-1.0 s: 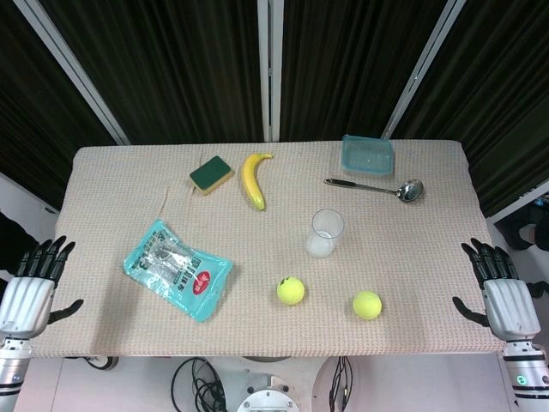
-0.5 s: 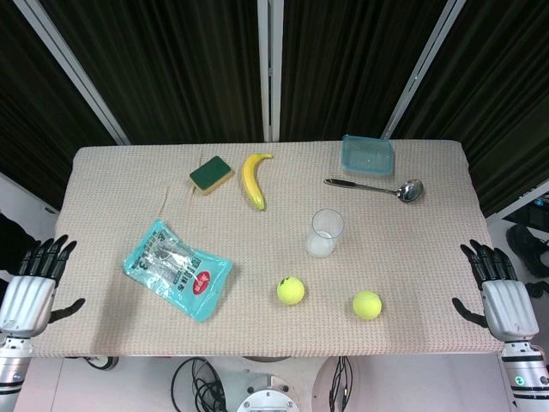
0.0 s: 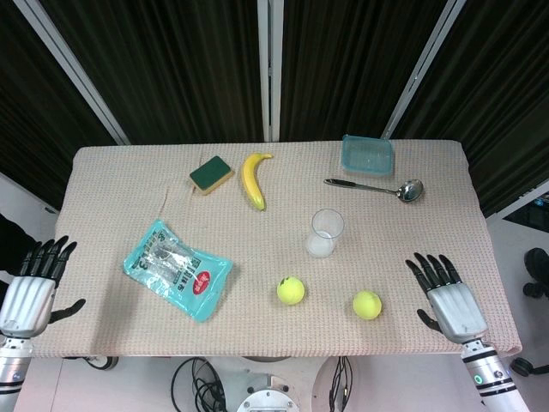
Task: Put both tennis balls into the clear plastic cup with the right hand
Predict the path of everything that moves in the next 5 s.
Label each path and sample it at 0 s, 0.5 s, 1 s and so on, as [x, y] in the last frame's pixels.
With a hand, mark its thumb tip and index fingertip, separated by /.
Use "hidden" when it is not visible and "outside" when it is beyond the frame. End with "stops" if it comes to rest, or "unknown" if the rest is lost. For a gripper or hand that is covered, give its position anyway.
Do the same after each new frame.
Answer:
yellow tennis ball: [367, 305] [367, 305] [367, 305] [366, 280] [336, 226] [328, 220] [319, 229] hidden [321, 239] stops
left robot hand: [84, 300]/[75, 244] [81, 303]/[72, 245] [81, 306]/[71, 247] [79, 306]/[69, 247] [80, 307]/[70, 249] [79, 306]/[70, 248] [79, 305]/[68, 246] [75, 307]/[63, 247] [70, 308]/[57, 249] [69, 308]/[55, 249] [67, 309]/[52, 250]
right robot hand: [419, 311]/[407, 262] [384, 321]/[363, 276] [371, 321]/[353, 288] [368, 295]/[355, 266] [338, 241]/[326, 209] [332, 233]/[319, 198] [326, 241]/[308, 194] [308, 276]/[281, 236] [314, 297]/[282, 263] [305, 301]/[280, 276] [298, 291]/[276, 269]

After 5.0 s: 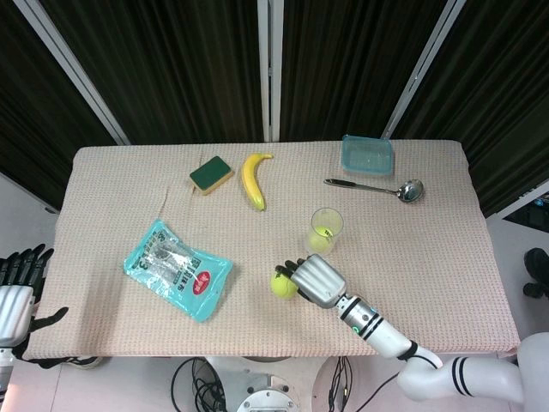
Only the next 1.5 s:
yellow tennis ball: [285, 283] [308, 228] [334, 216] [329, 222]
right robot hand: [298, 291]/[276, 269] [323, 239]/[303, 212] [349, 225]/[334, 198] [347, 228]/[333, 202]

